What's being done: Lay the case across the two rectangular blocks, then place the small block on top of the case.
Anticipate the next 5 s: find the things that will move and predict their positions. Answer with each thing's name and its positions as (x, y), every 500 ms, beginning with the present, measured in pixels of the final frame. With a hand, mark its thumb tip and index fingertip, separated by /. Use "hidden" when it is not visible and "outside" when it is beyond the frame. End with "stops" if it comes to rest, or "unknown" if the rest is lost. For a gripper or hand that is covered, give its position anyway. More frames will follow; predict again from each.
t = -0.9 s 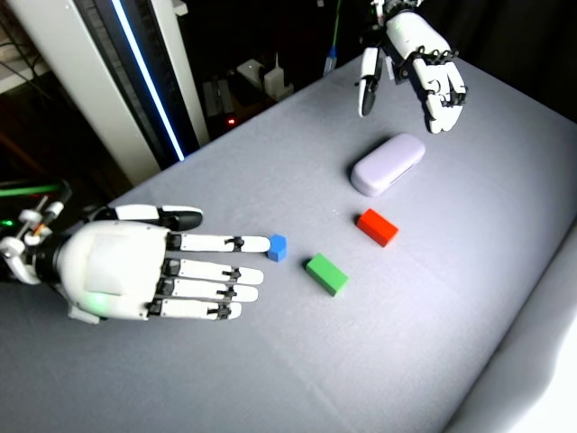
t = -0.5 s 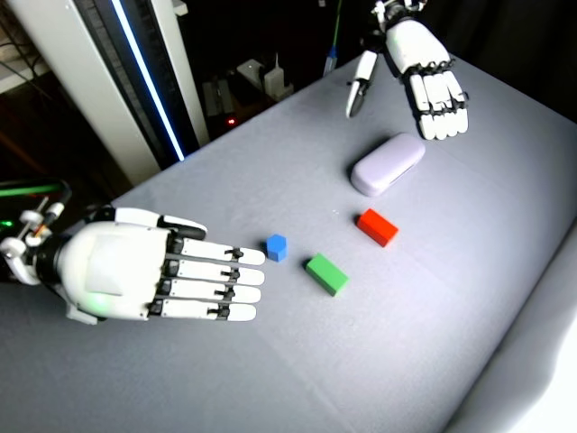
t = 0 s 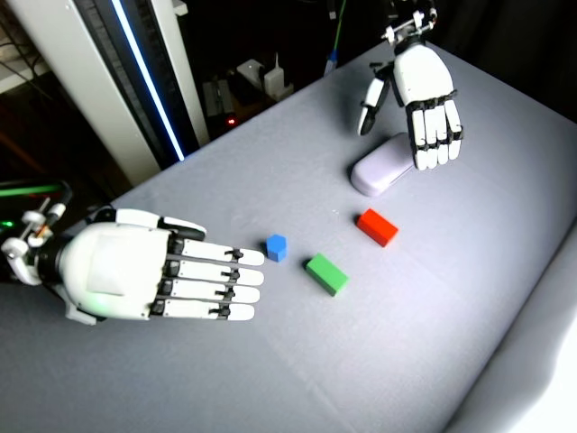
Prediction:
lavender glasses case: (388, 164) (387, 166) (387, 168) (379, 189) (368, 215) (358, 241) (355, 235) stops
left robot hand: (205, 235)/(263, 258) (205, 234)/(264, 258) (205, 233)/(265, 257) (207, 234)/(266, 257) (208, 235)/(267, 257) (209, 236)/(268, 257) (210, 236)/(269, 256) (207, 235)/(267, 253) (217, 225)/(277, 243) (239, 236)/(292, 242) (253, 242)/(300, 242)
right robot hand: (362, 134)/(421, 169) (368, 142)/(421, 174) (375, 150)/(422, 179) (369, 170)/(412, 203) (361, 193)/(399, 232) (352, 216)/(386, 262) (351, 203)/(400, 251) (352, 181)/(410, 221) (357, 130)/(432, 122) (368, 120)/(465, 109) (371, 116)/(475, 105)

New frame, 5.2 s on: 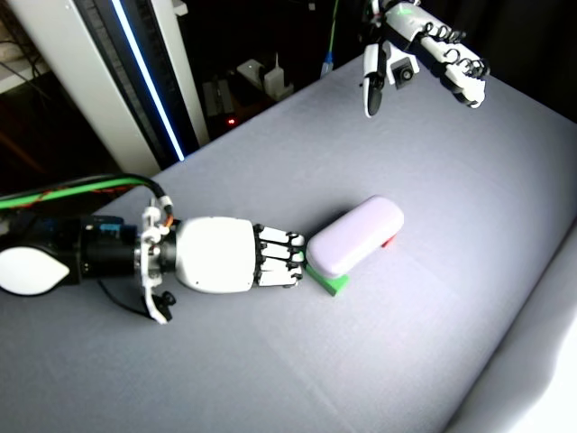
left robot hand: (257, 244)/(301, 242) (262, 245)/(300, 244) (265, 246)/(294, 245) (268, 247)/(288, 245) (267, 244)/(286, 244) (295, 222)/(321, 217) (314, 227)/(338, 222) (333, 232)/(355, 226) (345, 234)/(370, 229) (348, 231)/(382, 228) (352, 219)/(404, 209)
right robot hand: (370, 116)/(473, 106) (369, 116)/(473, 106) (370, 116)/(473, 106) (371, 116)/(473, 106) (369, 115)/(469, 108) (371, 116)/(467, 108) (371, 118)/(463, 112) (370, 121)/(459, 116) stops

